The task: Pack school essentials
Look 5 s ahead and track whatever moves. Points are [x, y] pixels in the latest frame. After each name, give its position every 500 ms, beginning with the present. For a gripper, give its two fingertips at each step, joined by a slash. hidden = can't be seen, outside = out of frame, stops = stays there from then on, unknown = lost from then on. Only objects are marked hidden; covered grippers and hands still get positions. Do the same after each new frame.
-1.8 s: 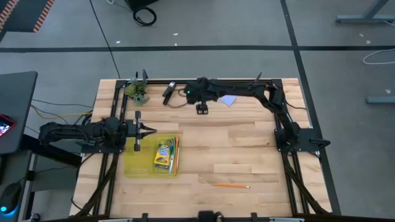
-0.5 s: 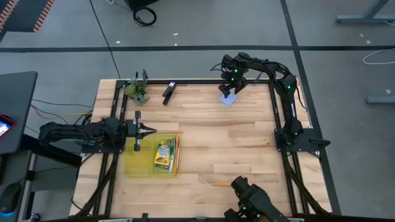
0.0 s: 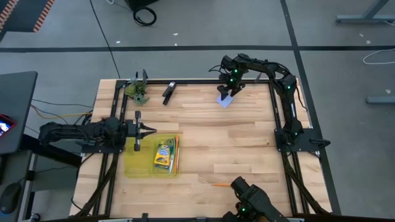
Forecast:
lavender sticky note pad: [225, 99] [221, 101] [218, 102] [218, 102] [218, 102] [217, 103] [212, 101] [198, 106] [184, 112] [178, 120] [172, 134]
robot's right gripper: [221, 100]/[230, 98] [217, 100]/[225, 98] [217, 102]/[223, 100] [219, 102]/[221, 101] [221, 101]/[221, 101] [218, 102]/[218, 102] [213, 100]/[213, 100] [201, 99]/[201, 99] [188, 114]/[188, 114] [183, 124]/[183, 124] [176, 138]/[176, 138]

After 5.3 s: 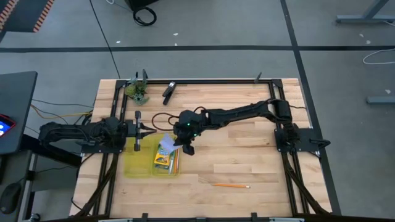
lavender sticky note pad: [170, 144] [169, 154] [170, 163] stops
robot's right gripper: [174, 146]/[174, 146] [174, 157]/[174, 157] [175, 164]/[175, 164] [175, 162]/[175, 161] [176, 152]/[177, 149] [168, 147]/[168, 143] [166, 158]/[166, 153] [163, 160]/[163, 156] [172, 145]/[172, 141] [193, 125]/[193, 122] [215, 117]/[216, 115]

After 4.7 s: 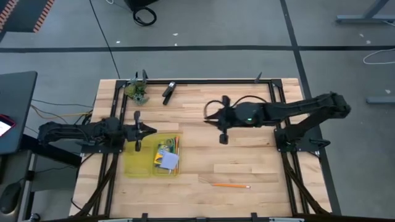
robot's left gripper: [157, 130]/[157, 132] [157, 131]/[157, 133] [156, 134]/[156, 137] [155, 148]/[156, 154] [159, 152]/[163, 158] [162, 152]/[165, 157] [164, 153]/[165, 156] [164, 155]/[164, 155] [158, 152]/[158, 152] [154, 149]/[155, 150] [162, 147]/[162, 149]
robot's right gripper: [204, 122]/[204, 119] [218, 116]/[218, 113] stops

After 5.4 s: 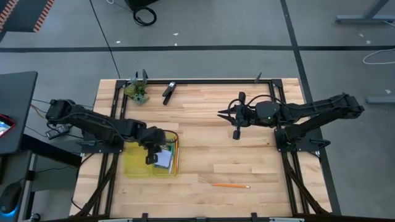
robot's left gripper: [161, 151]/[161, 152] [158, 150]/[158, 150] [158, 147]/[158, 147] [160, 147]/[160, 147] [161, 140]/[161, 140] [158, 134]/[158, 134] stops
robot's right gripper: [217, 115]/[218, 112] [217, 115]/[218, 112] [219, 118]/[219, 115] [213, 124]/[213, 121] [210, 133]/[210, 129] [210, 145]/[211, 139] [209, 148]/[210, 143] [207, 150]/[207, 144] [206, 150]/[206, 144] [208, 155]/[208, 149] [210, 171]/[210, 165]

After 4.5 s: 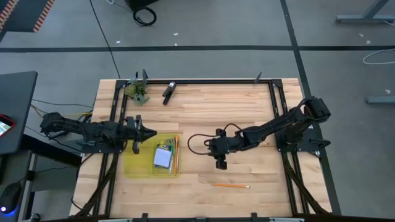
orange pencil: [231, 186] [231, 186] [231, 186] [231, 186] [231, 186] [231, 186] [231, 186] [230, 184] hidden hidden [229, 174]
robot's right gripper: [208, 155]/[208, 149] [210, 171]/[210, 165] [210, 180]/[210, 173] [214, 186]/[214, 180] [218, 187]/[218, 181] [219, 185]/[219, 179] [220, 184]/[219, 179] [220, 182]/[220, 181] [215, 178]/[215, 177] [218, 173]/[218, 173] [230, 166]/[230, 166]

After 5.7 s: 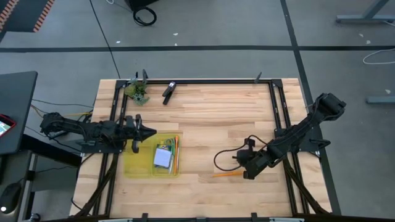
robot's left gripper: [157, 131]/[156, 132] [157, 131]/[157, 132] [162, 130]/[162, 131] [168, 127]/[168, 127] [173, 128]/[174, 129] [182, 133]/[182, 135] [186, 139]/[186, 142] [186, 139]/[186, 142] [187, 142]/[187, 146] [199, 151]/[198, 154] [208, 161]/[207, 165]
robot's right gripper: [237, 161]/[237, 159] [236, 159]/[237, 153] [234, 155]/[235, 149] [233, 151]/[235, 146] [232, 148]/[234, 142] [232, 148]/[234, 143] [232, 148]/[234, 143] [232, 148]/[234, 143] [232, 149]/[234, 143] [235, 155]/[236, 149] [236, 159]/[237, 153]

